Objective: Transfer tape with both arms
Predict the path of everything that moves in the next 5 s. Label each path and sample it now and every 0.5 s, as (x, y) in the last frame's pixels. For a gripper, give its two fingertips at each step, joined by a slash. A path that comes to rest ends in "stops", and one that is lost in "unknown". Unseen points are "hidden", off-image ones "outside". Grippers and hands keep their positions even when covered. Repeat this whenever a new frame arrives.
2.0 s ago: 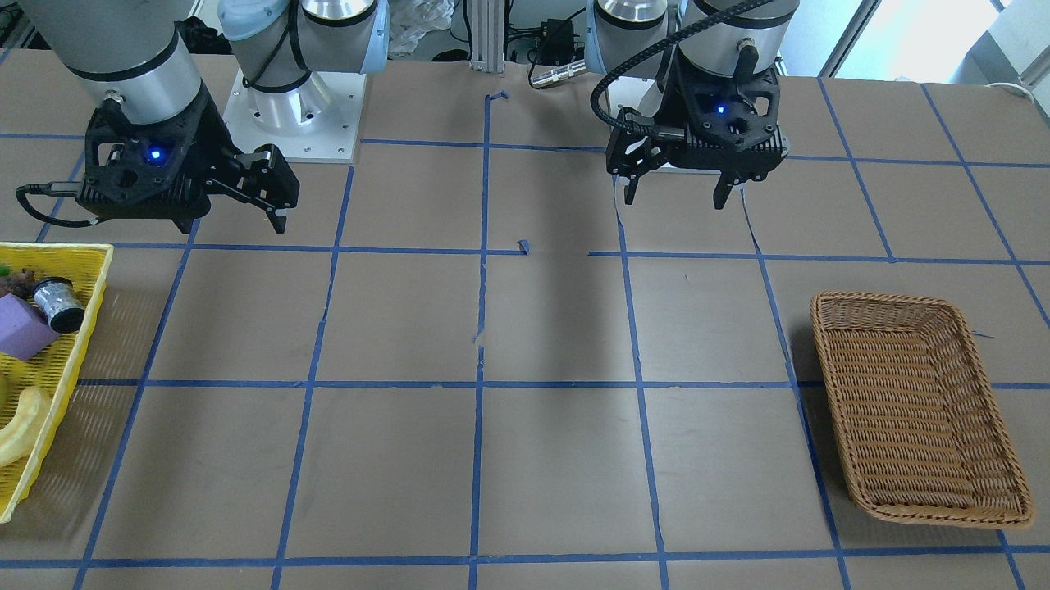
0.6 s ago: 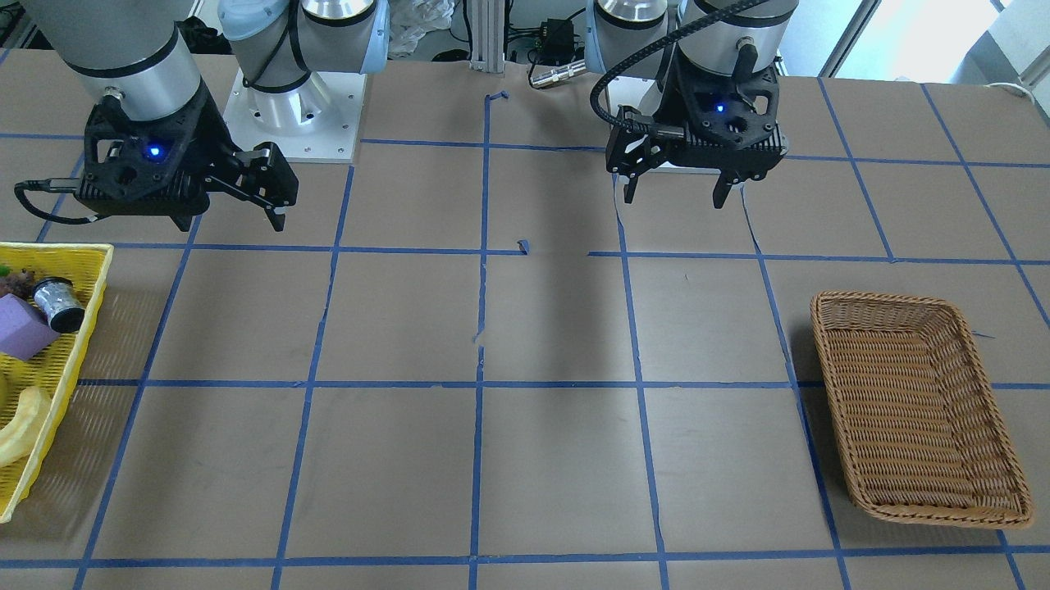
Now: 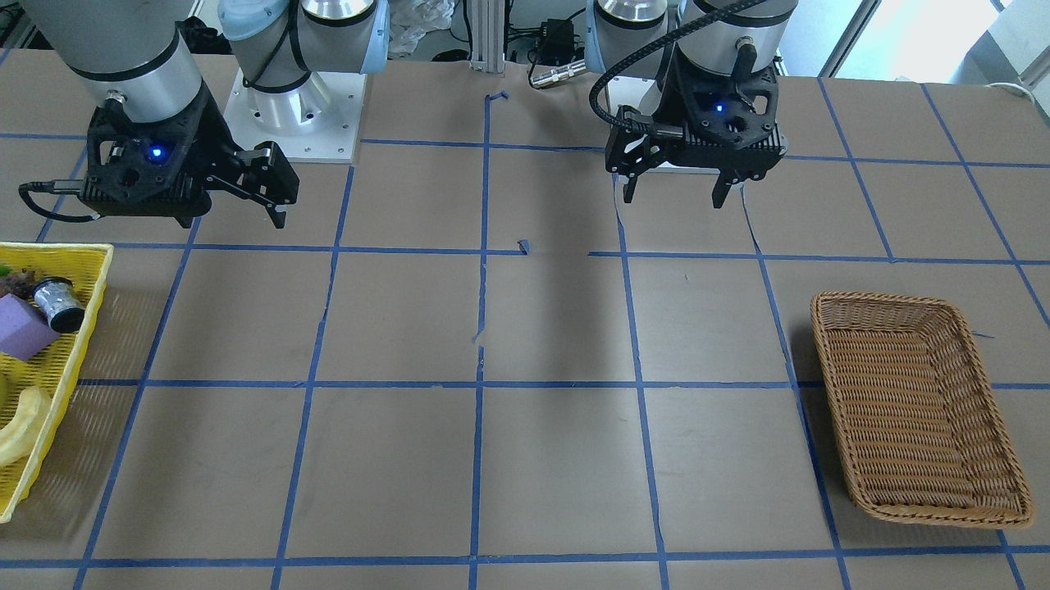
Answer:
robot's right gripper: (279, 222)/(194, 221) (279, 222)/(195, 220) (279, 223)/(195, 222) (276, 225)/(193, 224) (194, 239)/(106, 248) outside outside outside outside outside outside

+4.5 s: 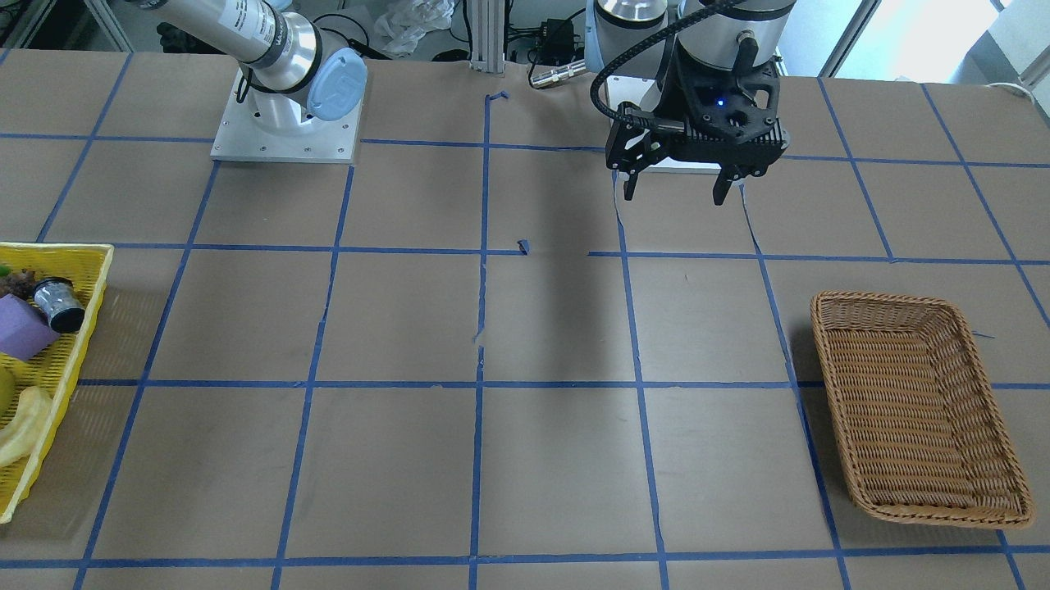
yellow tape roll: hidden hidden (148, 381) (409, 413) (486, 420) (491, 411) (480, 398) (477, 395) (495, 404) (522, 418) (607, 418)
robot's left gripper: (712, 200)/(631, 196) (712, 200)/(631, 196) (712, 200)/(630, 196) (713, 200)/(632, 196) (713, 200)/(632, 196) (715, 242)/(641, 242) (636, 298)/(580, 312) (568, 336)/(524, 362) (526, 364)/(487, 394) (518, 394)/(502, 404) (652, 406)/(638, 409)
robot's right gripper: outside outside (101, 389)/(79, 393) (381, 411)/(364, 412) (464, 425)/(449, 425) (458, 397)/(444, 396) (464, 387)/(420, 384) (336, 352)/(263, 346) (267, 250)/(185, 245) (276, 226)/(195, 221) (278, 220)/(196, 215)

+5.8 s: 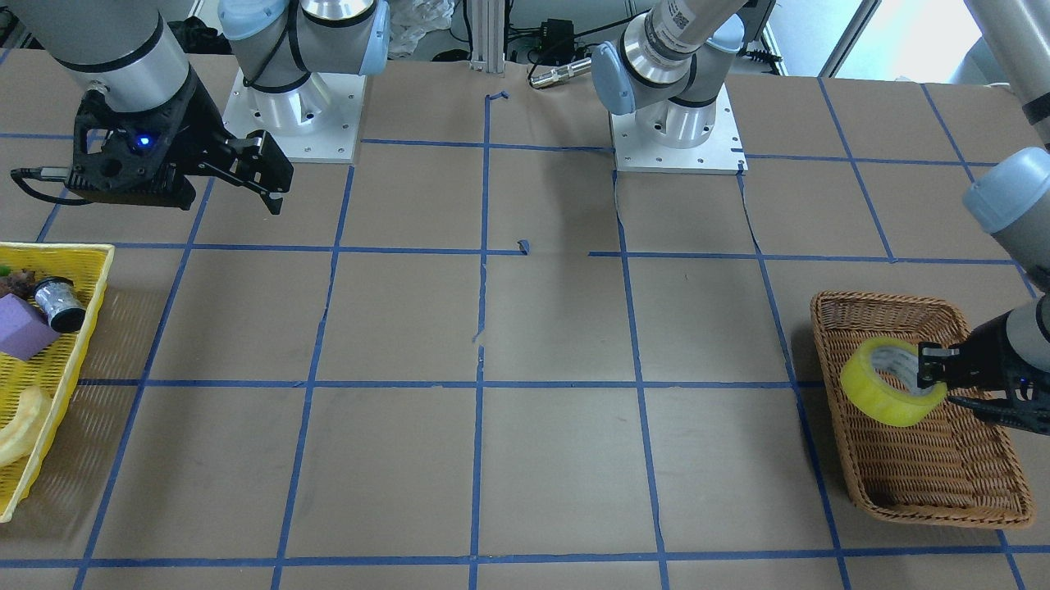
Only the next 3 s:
yellow tape roll: (892, 382) (897, 405) (899, 415) stops
robot's left gripper: (934, 385)/(919, 382) (958, 396)/(934, 391) (979, 374)/(906, 362) (883, 274)/(800, 273) (762, 214)/(679, 217) (745, 208)/(662, 206) (743, 209)/(661, 205)

